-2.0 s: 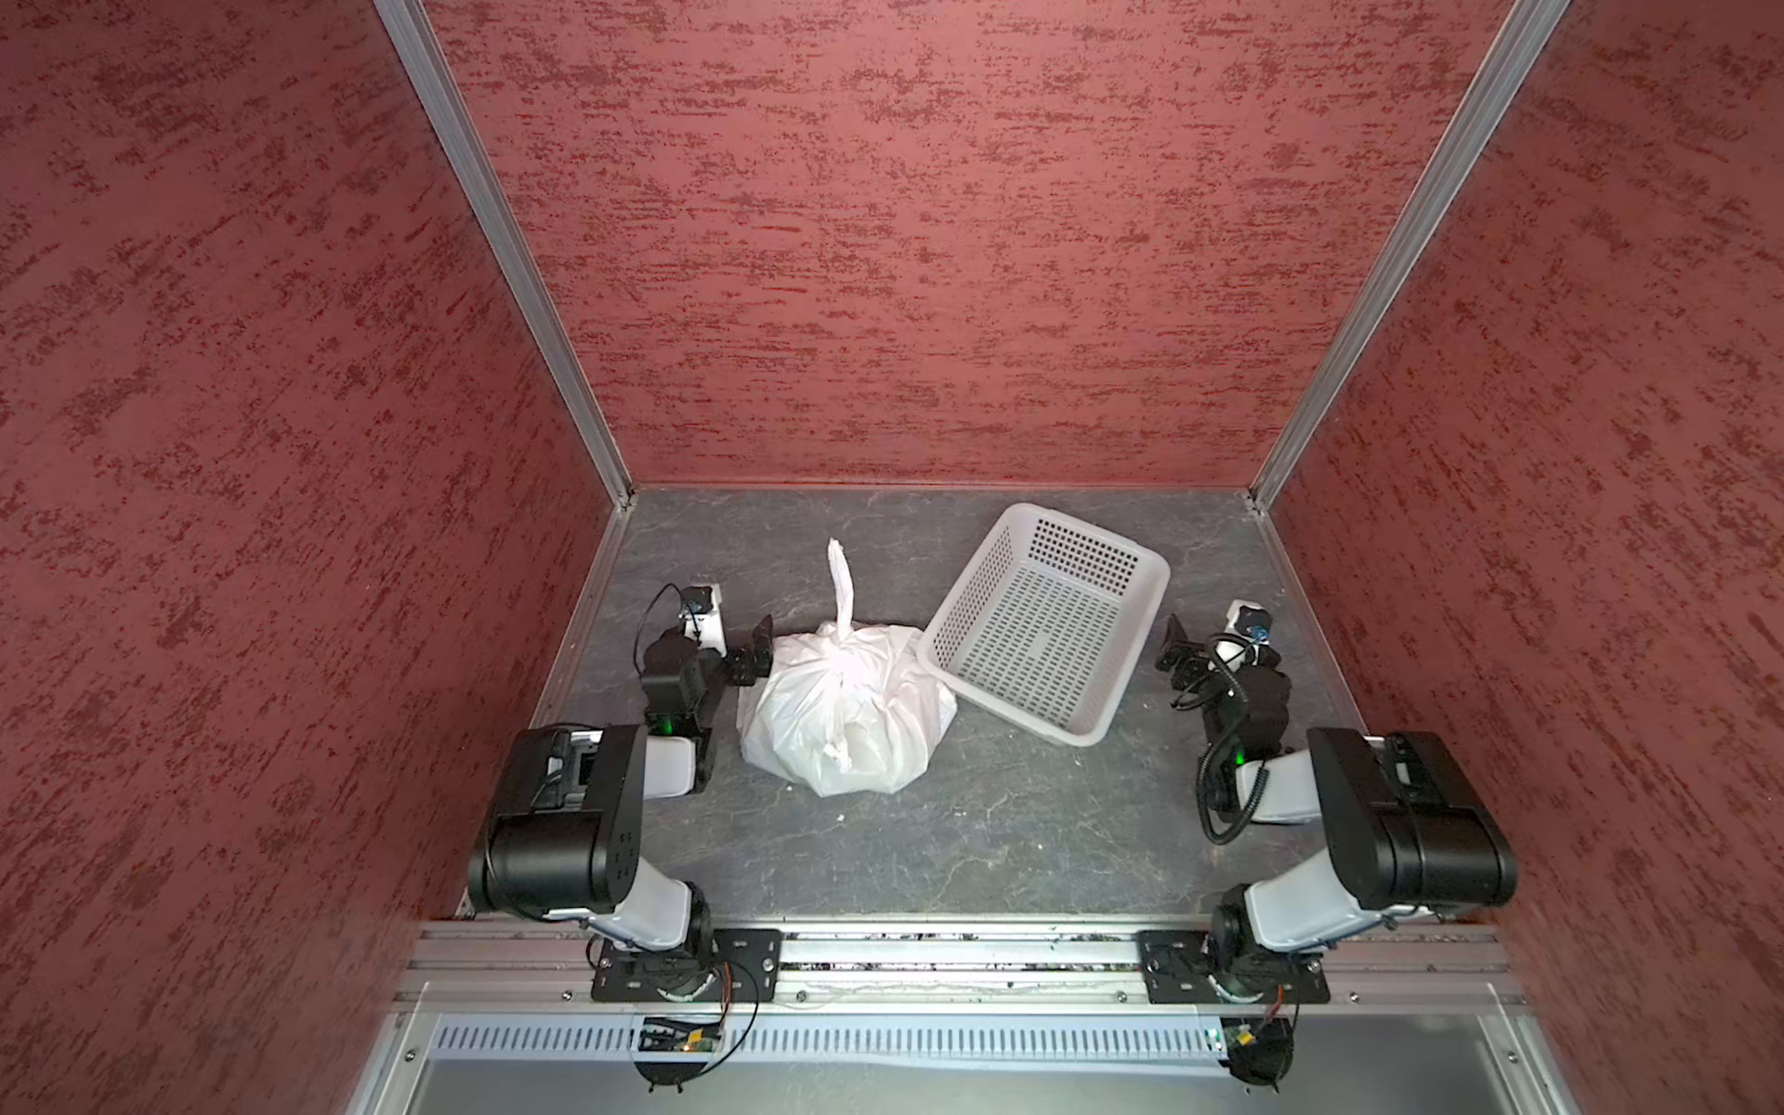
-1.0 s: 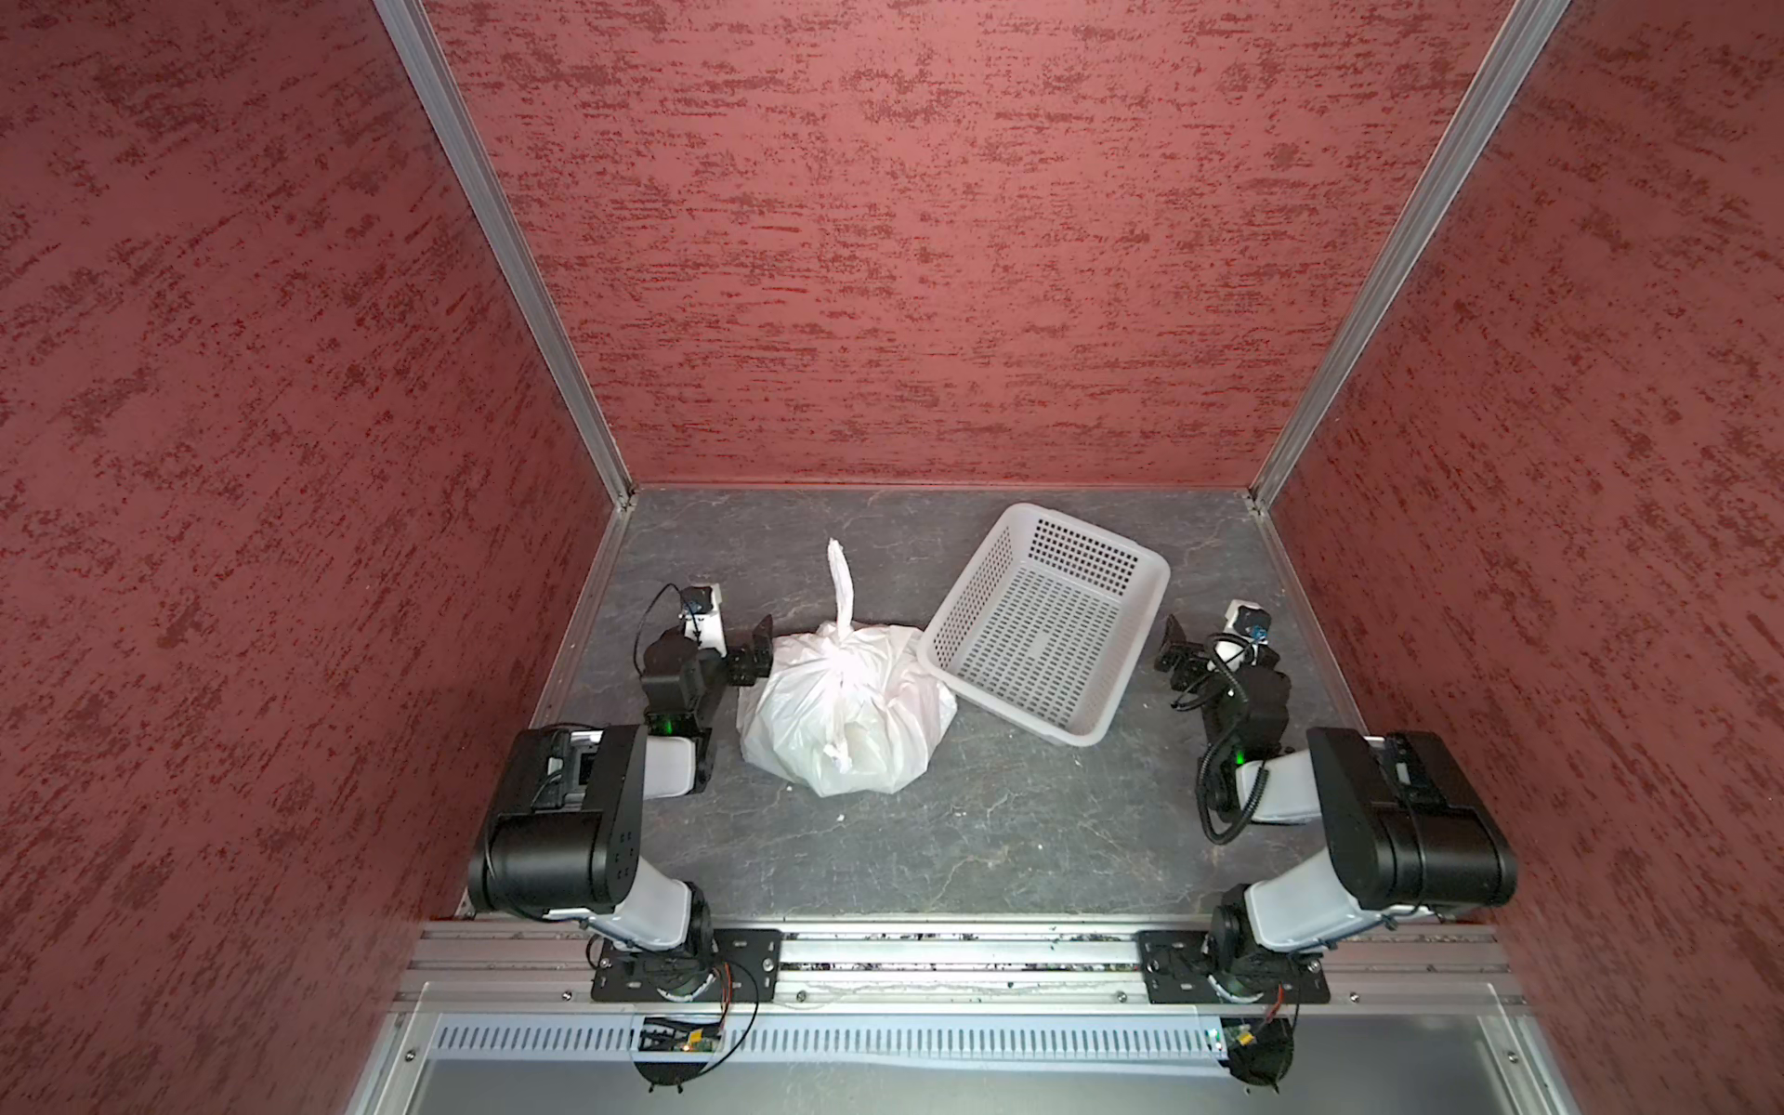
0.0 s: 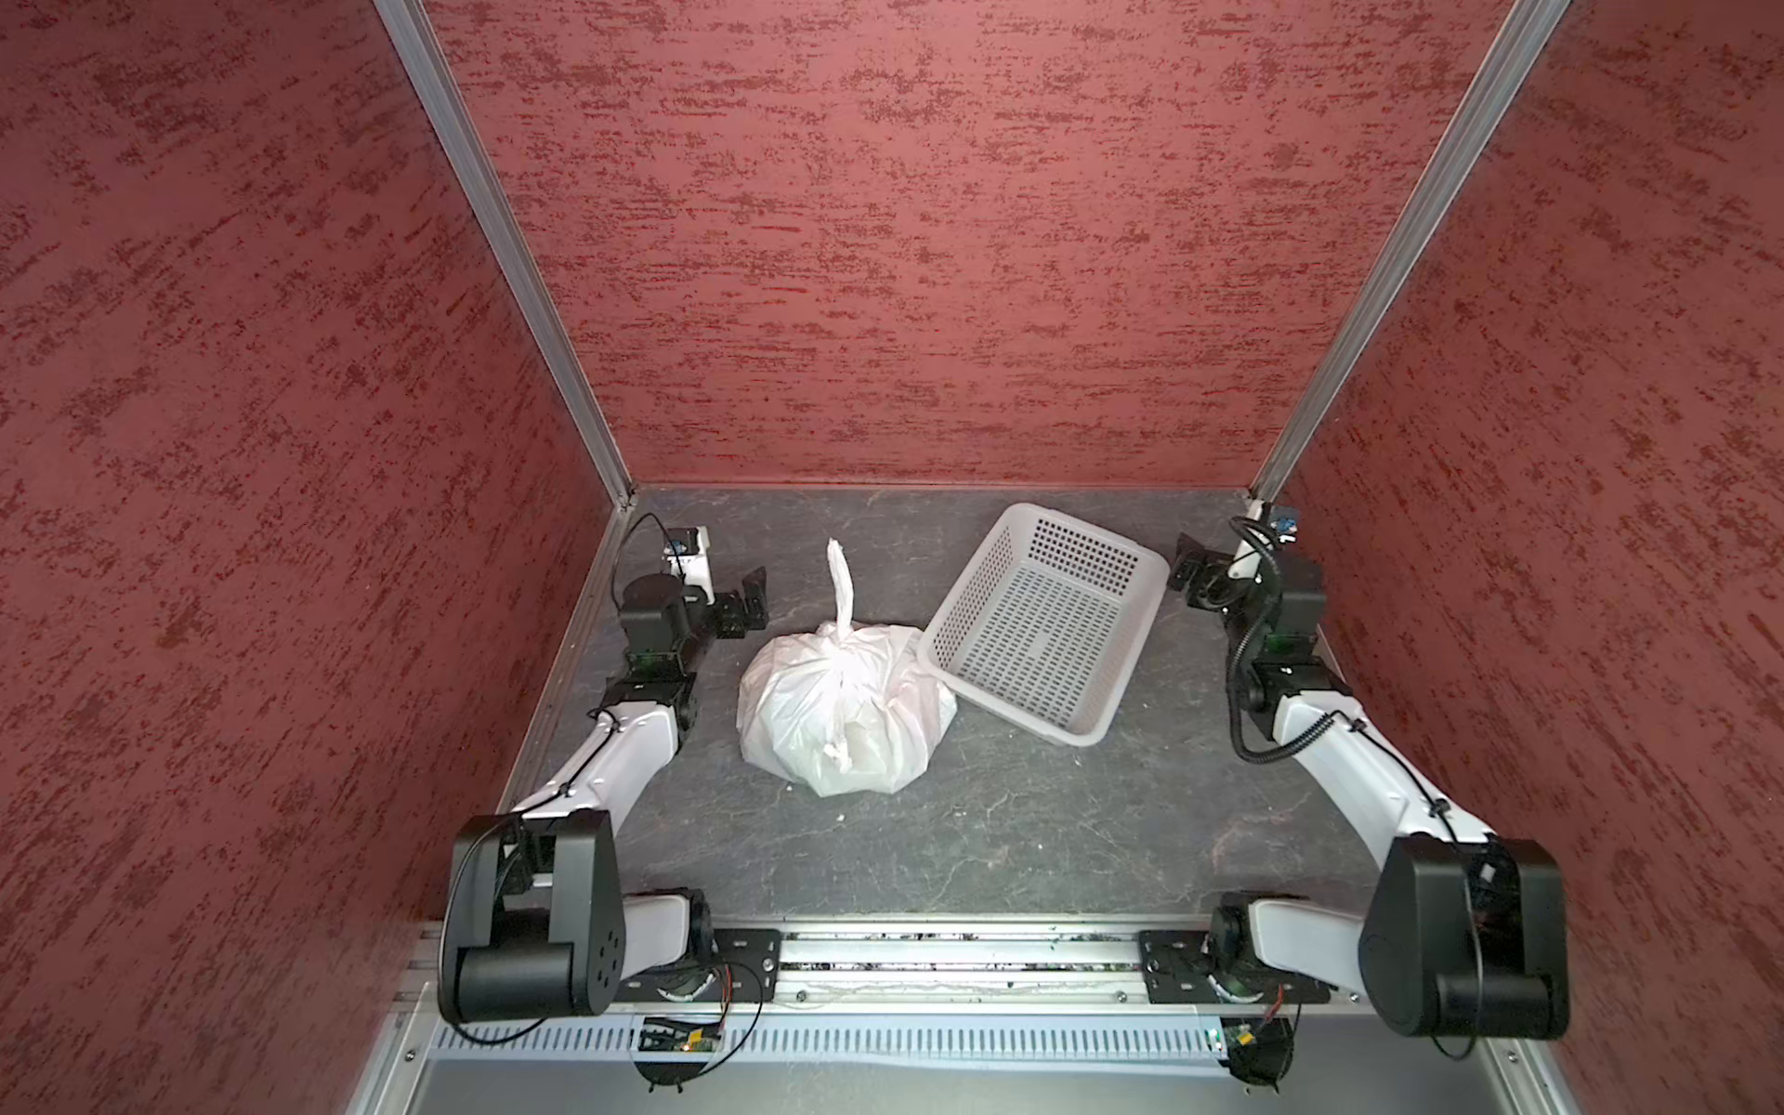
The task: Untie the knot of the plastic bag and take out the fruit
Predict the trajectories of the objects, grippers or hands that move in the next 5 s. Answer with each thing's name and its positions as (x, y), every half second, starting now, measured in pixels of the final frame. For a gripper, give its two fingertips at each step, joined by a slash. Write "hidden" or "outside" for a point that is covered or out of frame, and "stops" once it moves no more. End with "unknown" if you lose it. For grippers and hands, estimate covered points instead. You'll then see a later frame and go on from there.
white plastic bag: (845, 705) (845, 705) (845, 705) (845, 705) (845, 705) (845, 705) (845, 705) (845, 705) (847, 705) (882, 705) (958, 700)
white perforated basket: (1045, 622) (1055, 625) (1076, 633) (1085, 636) (1090, 636) (1138, 629) (1194, 589) (1199, 552) stops
robot's left gripper: (697, 572)/(763, 571) (734, 575)/(800, 572) (764, 562)/(827, 556) (803, 578)/(864, 578) (816, 600)/(876, 601) (817, 603)/(876, 602) (819, 604)/(878, 604) (818, 617)/(879, 617) (827, 657)/(889, 662) (884, 661)/(886, 661) (977, 654)/(1000, 657)
robot's right gripper: (1180, 538)/(1250, 552) (1100, 650)/(1166, 661) (1157, 665)/(1227, 676) (1063, 572)/(1133, 579) (983, 619)/(1029, 617) (1031, 633)/(1046, 631) (1109, 597)/(1117, 596) (1097, 556)/(1127, 550) (1082, 521)/(1128, 513) (1082, 561)/(1130, 554) (1076, 593)/(1125, 588)

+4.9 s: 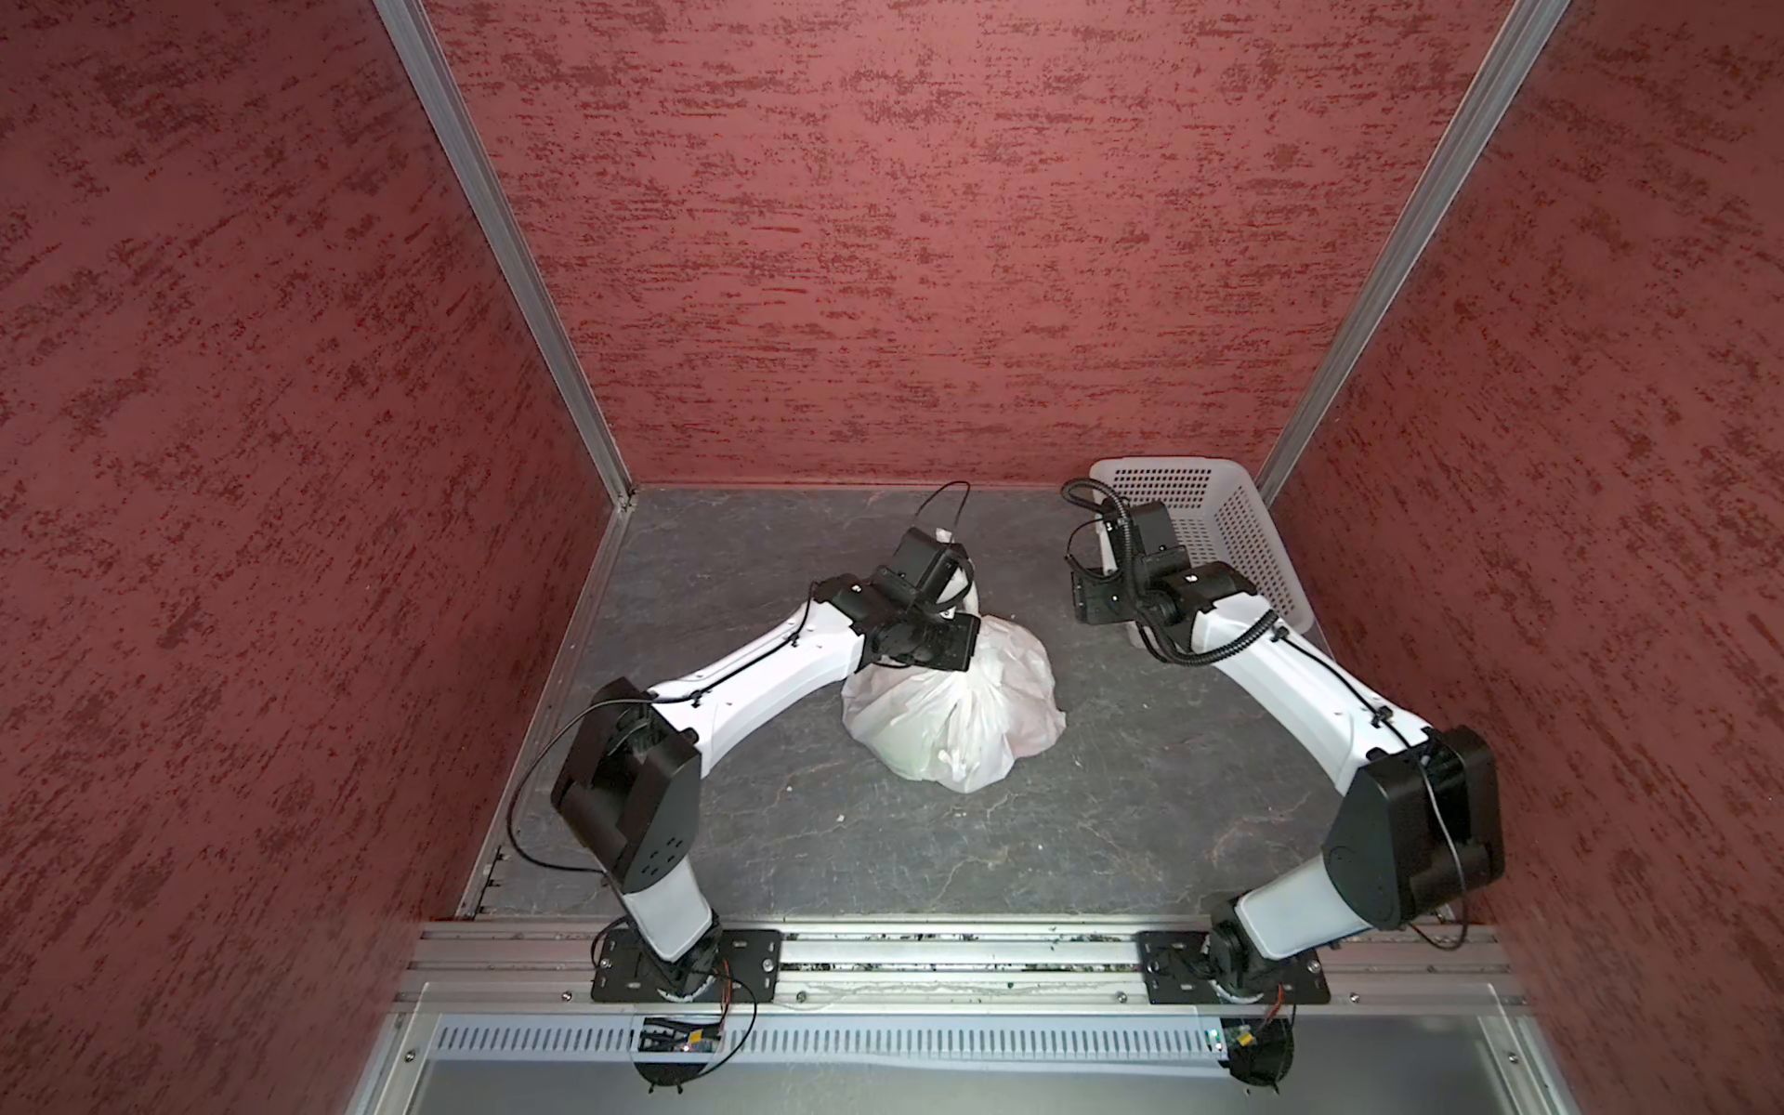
robot's left gripper: (968, 650)/(970, 650) (945, 647)/(991, 658) (938, 669)/(978, 685) (953, 684)/(955, 685) (947, 675)/(948, 675) (908, 660)/(909, 660) (836, 667)/(838, 667) (842, 666)/(843, 666) (877, 635)/(938, 664) (896, 599)/(949, 636) (903, 582)/(955, 622)
robot's right gripper: (1080, 591)/(1129, 586) (1055, 610)/(1106, 604) (1006, 647)/(1054, 639) (993, 663)/(1039, 652) (988, 668)/(1006, 662) (1018, 660)/(1019, 660) (1114, 666)/(1115, 666) (1105, 667)/(1139, 671) (1065, 653)/(1115, 636) (1029, 634)/(1078, 609) (1031, 617)/(1043, 610)

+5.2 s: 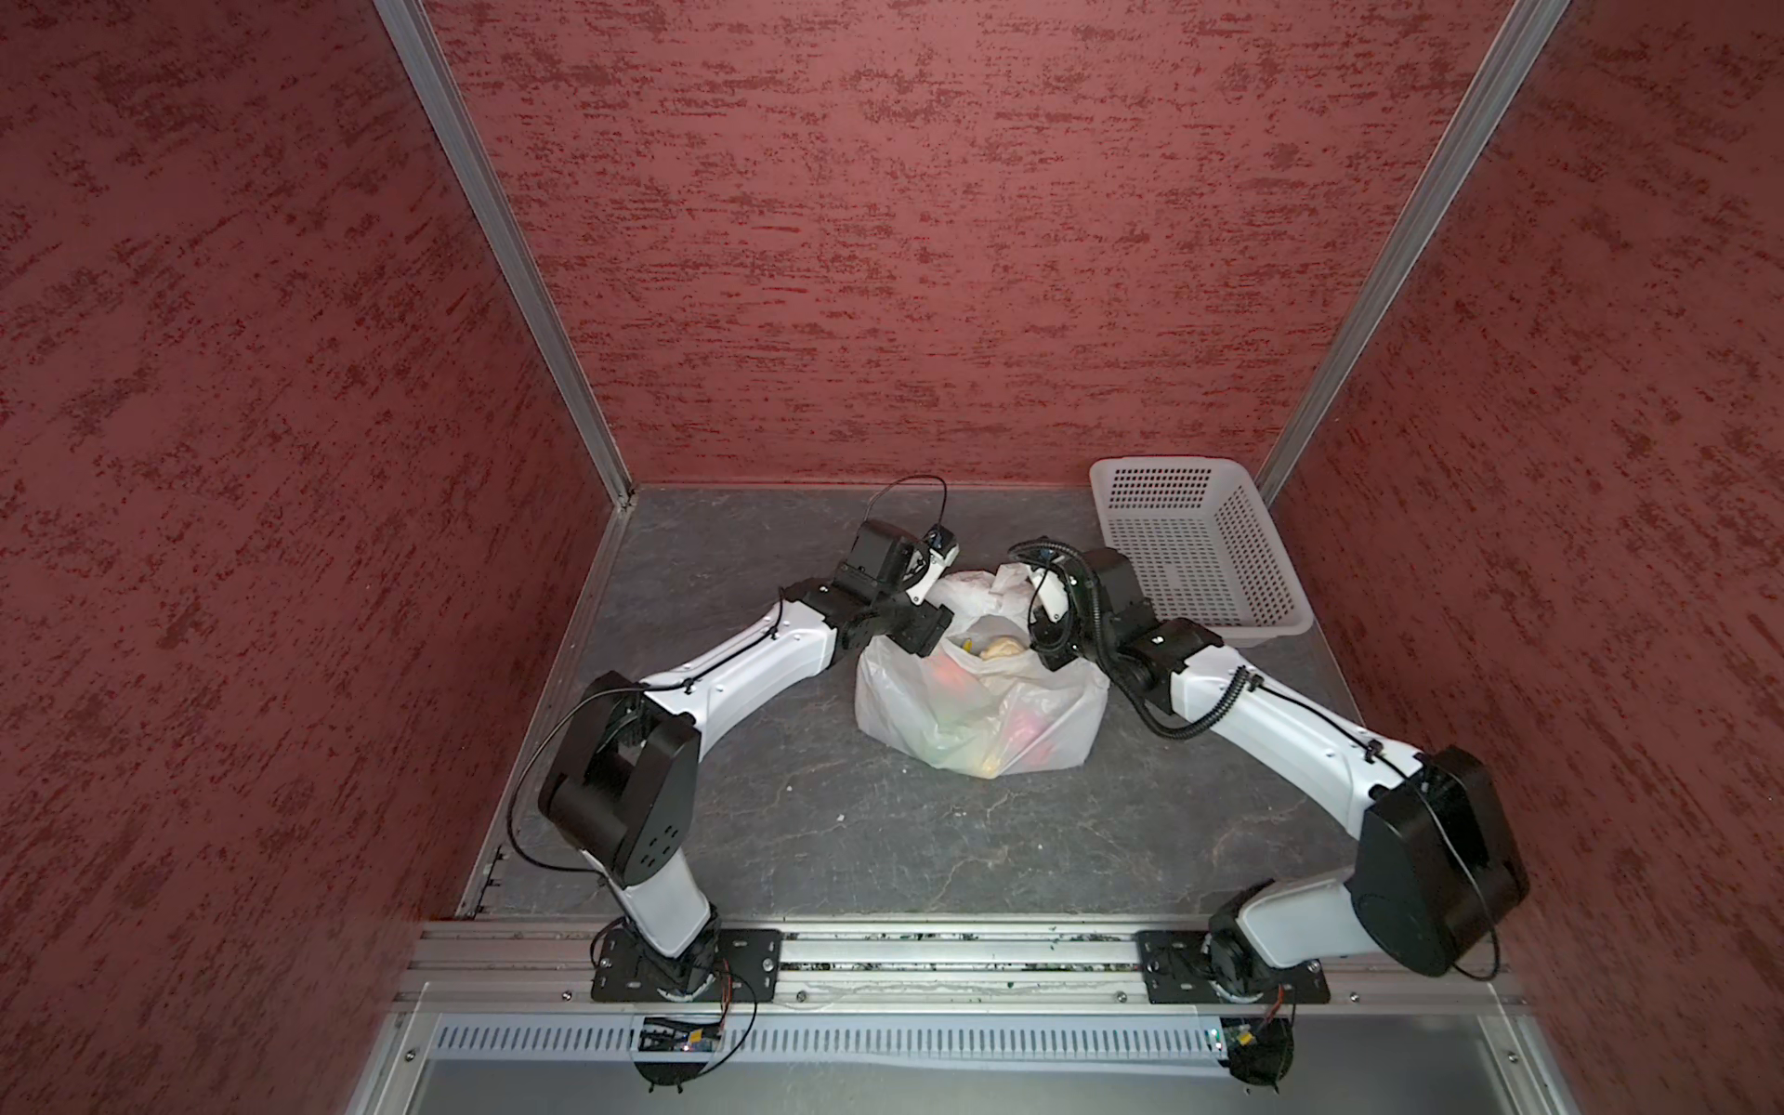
robot's left gripper: (910, 592)/(949, 622) (913, 608)/(915, 609) (863, 612)/(869, 616) (913, 565)/(970, 614) (914, 541)/(970, 582) (822, 544)/(875, 572) (906, 582)/(915, 589) (894, 568)/(952, 606) (862, 566)/(870, 571) (887, 571)/(888, 571) (889, 568)/(890, 569)
robot's right gripper: (1036, 614)/(1037, 613) (1053, 605)/(1054, 604) (1113, 608)/(1114, 607) (1106, 592)/(1107, 592) (1106, 588)/(1107, 587) (1109, 591)/(1110, 590) (1061, 561)/(1112, 539) (1013, 545)/(1068, 513) (1027, 548)/(1087, 517) (975, 539)/(1026, 504) (977, 564)/(998, 542)

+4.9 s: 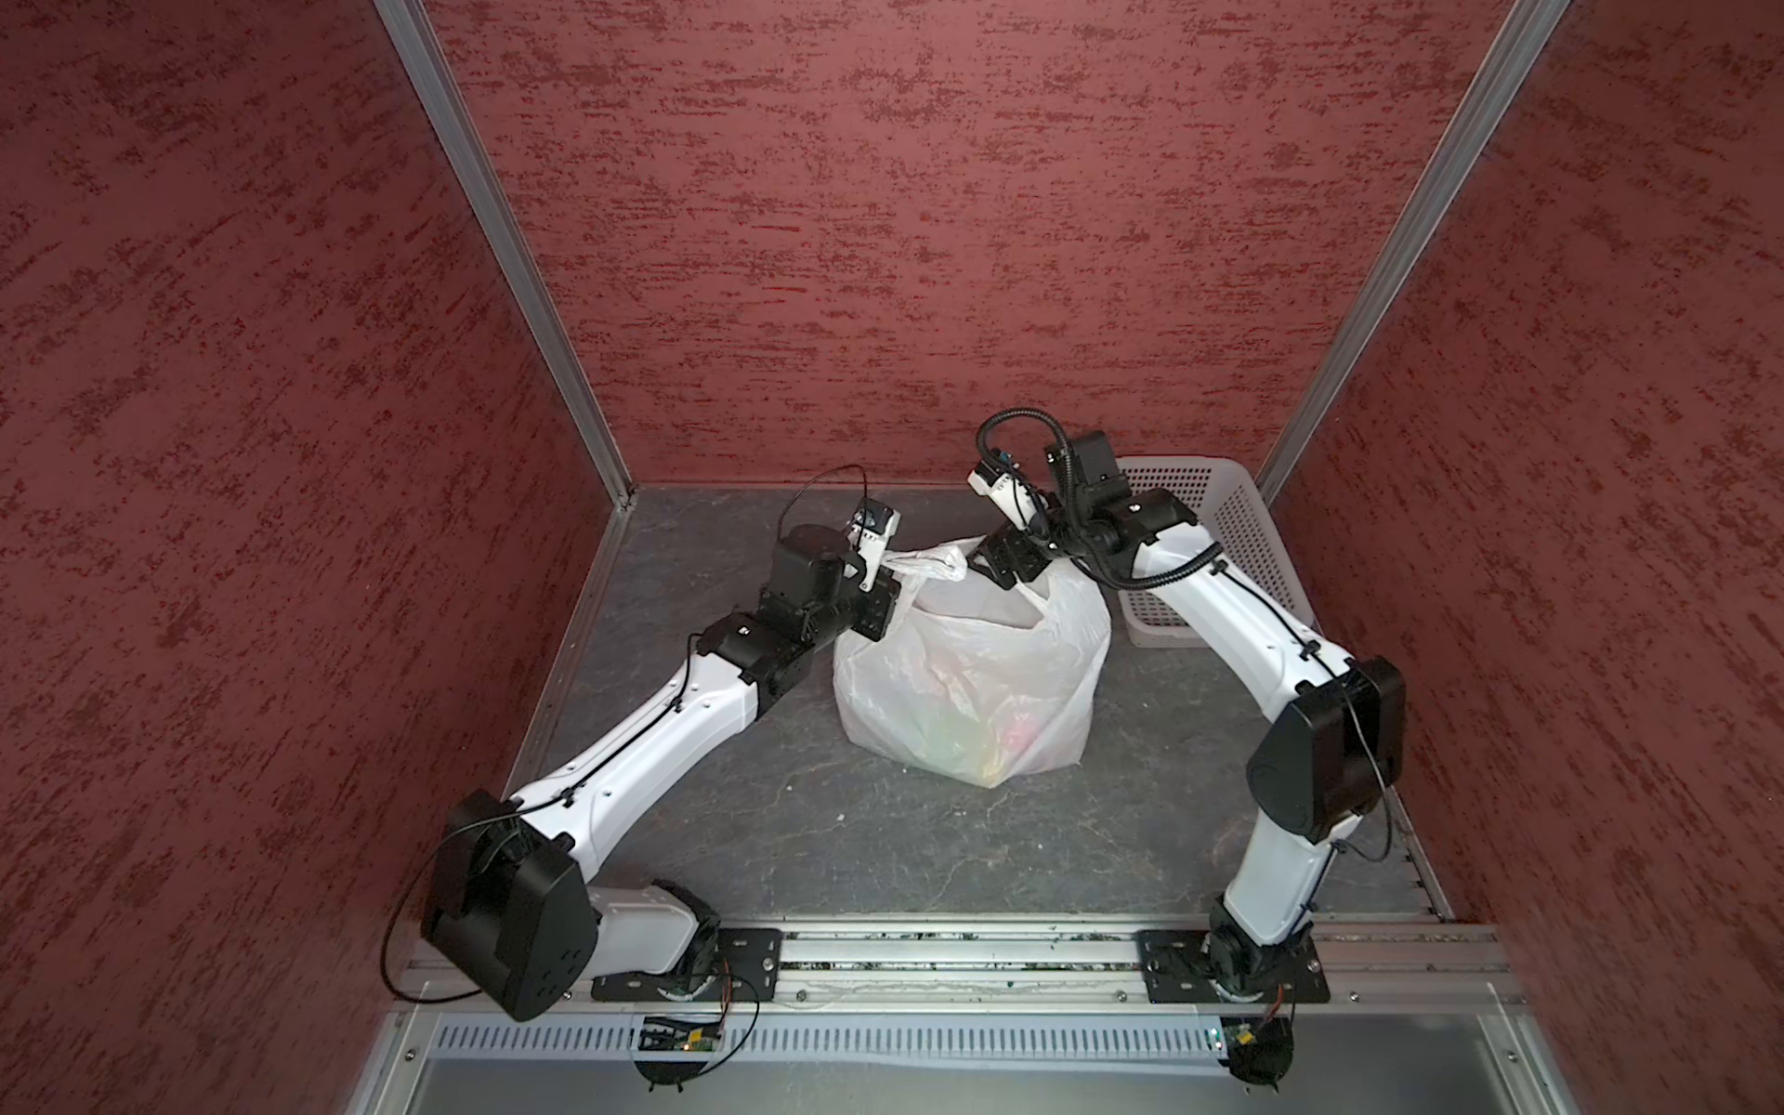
robot's left gripper: (890, 570)/(892, 571) (852, 557)/(906, 581) (907, 528)/(969, 573) (927, 523)/(996, 546) (847, 606)/(916, 623) (872, 592)/(940, 614) (879, 622)/(895, 625) (884, 617)/(885, 617) (893, 626)/(895, 626) (897, 665)/(899, 665) (902, 676)/(903, 675)
robot's right gripper: (970, 562)/(1005, 526) (1005, 553)/(1006, 553) (1013, 534)/(1014, 533) (1010, 532)/(1011, 531) (1023, 546)/(1024, 546) (1021, 543)/(1022, 542) (1020, 559)/(1021, 559) (999, 571)/(1039, 552) (982, 580)/(1030, 545) (926, 645)/(976, 626) (993, 687)/(1057, 669)

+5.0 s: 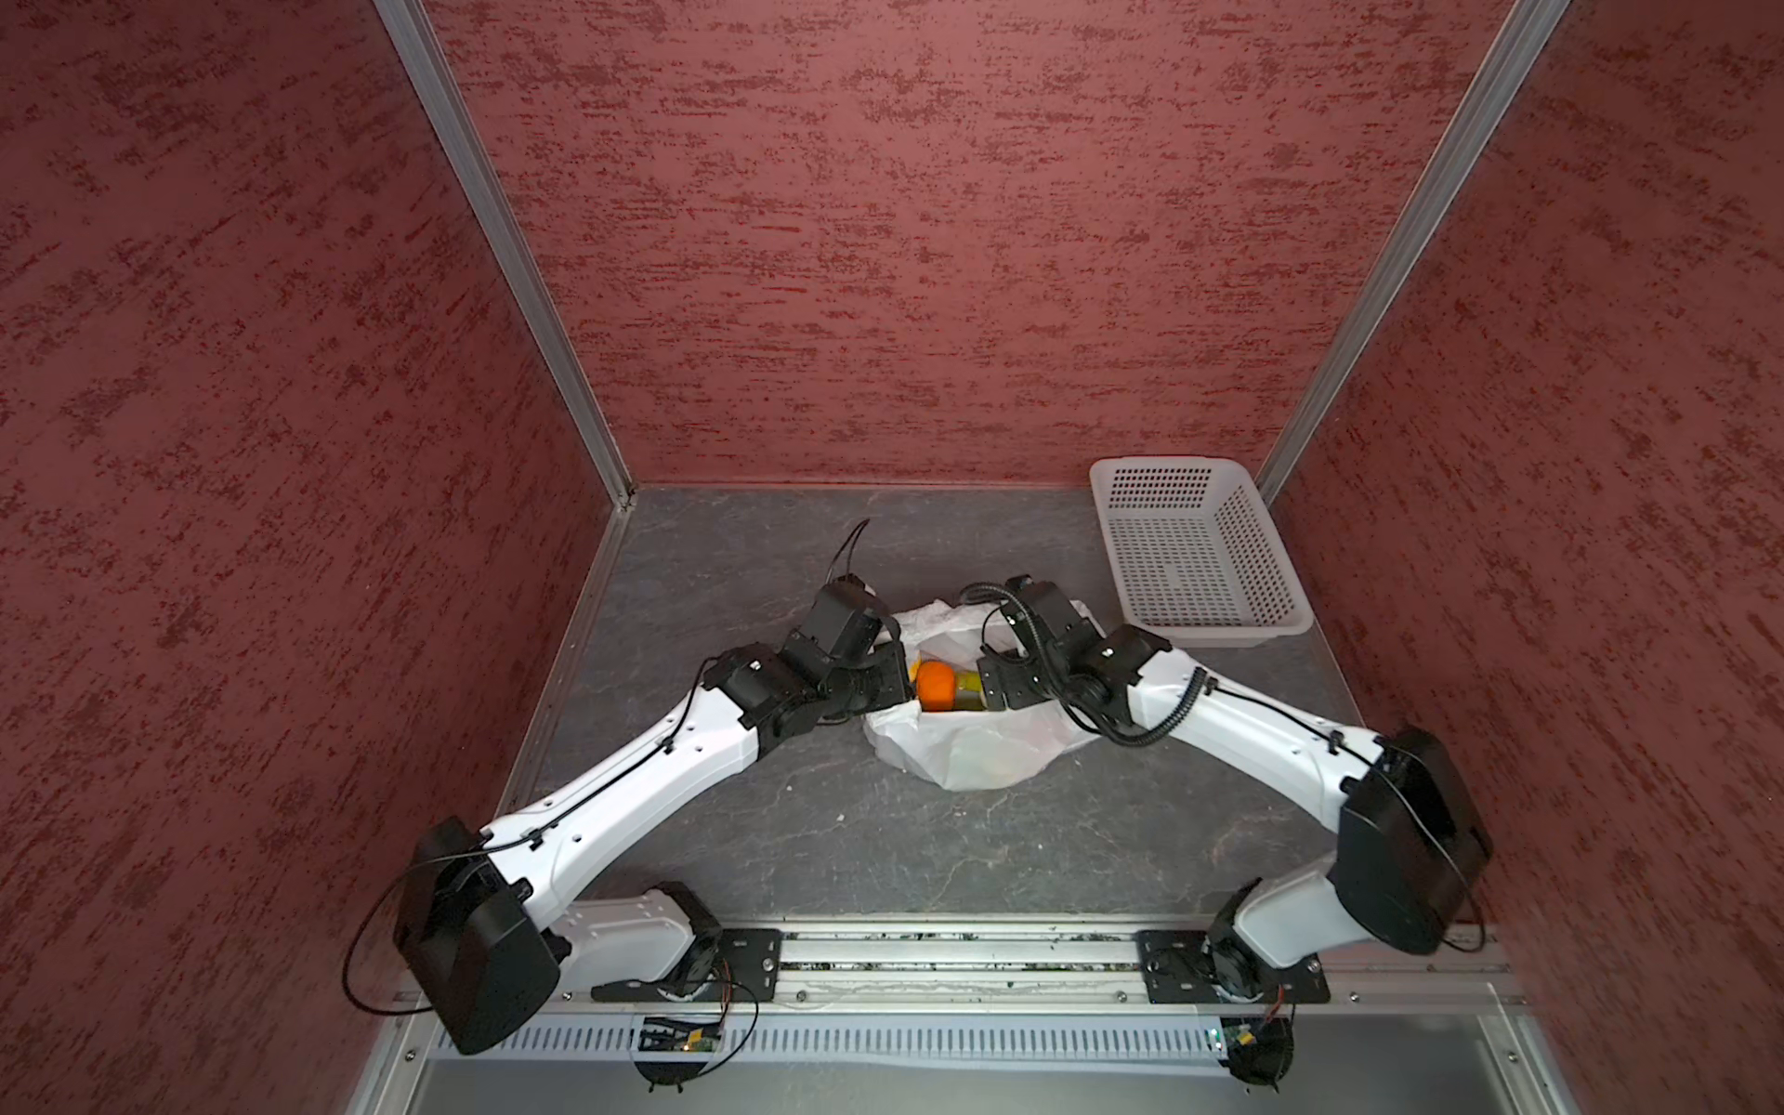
white plastic bag: (978, 691) (988, 691) (996, 685) (996, 685) (1005, 671) (1009, 689) (1011, 709) (1017, 702) (1023, 692) (1010, 702) (1010, 698)
green-yellow mango: hidden (984, 741) (982, 735) (983, 732) (994, 713) (995, 717) (995, 724) (990, 713) stops
robot's left gripper: (901, 677)/(903, 676) (905, 663)/(907, 663) (922, 661)/(923, 660) (939, 676)/(940, 676) (931, 721)/(933, 721) (939, 724)/(940, 724) (928, 771)/(930, 771) (931, 752)/(933, 752) (943, 727)/(945, 727) stops
robot's right gripper: (986, 678)/(1049, 660) (1008, 750)/(1074, 732) (940, 744)/(992, 717) (934, 716)/(986, 698) (1001, 640)/(1064, 636) (1005, 738)/(1067, 727) (1009, 774)/(1071, 764) (976, 733)/(1036, 728) (967, 726)/(1021, 717) stops

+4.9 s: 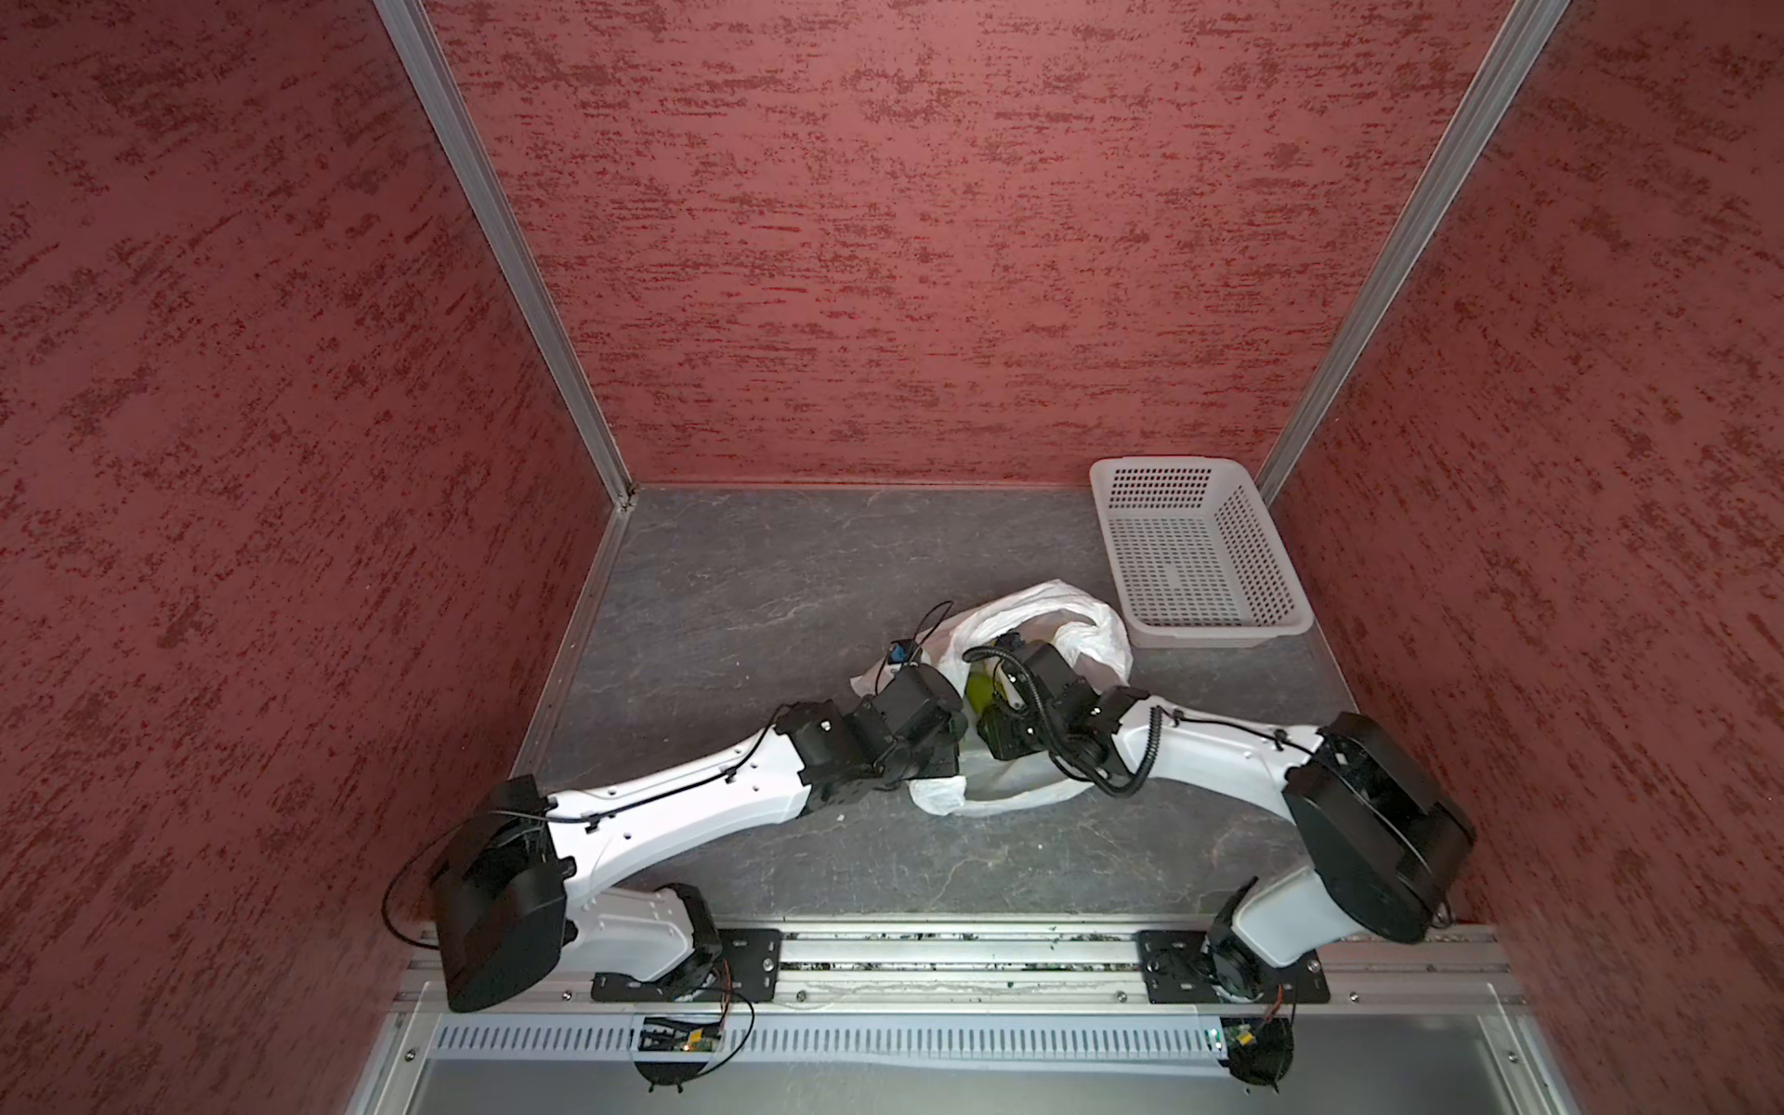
green-yellow mango: (987, 700) (991, 707) (990, 657) (1050, 546) (1103, 532) (1139, 554) (1152, 571) (1157, 577) hidden (1165, 591) (1165, 591)
robot's right gripper: (979, 729)/(1007, 722) (979, 742)/(1004, 730) (981, 690)/(1007, 677) (1013, 576)/(1043, 566) (1134, 526)/(1163, 533) (1136, 547)/(1162, 556) (1126, 541)/(1170, 556) (1117, 523)/(1173, 541) (1004, 572)/(1053, 563) (966, 722)/(1013, 696) (973, 766)/(1018, 739)

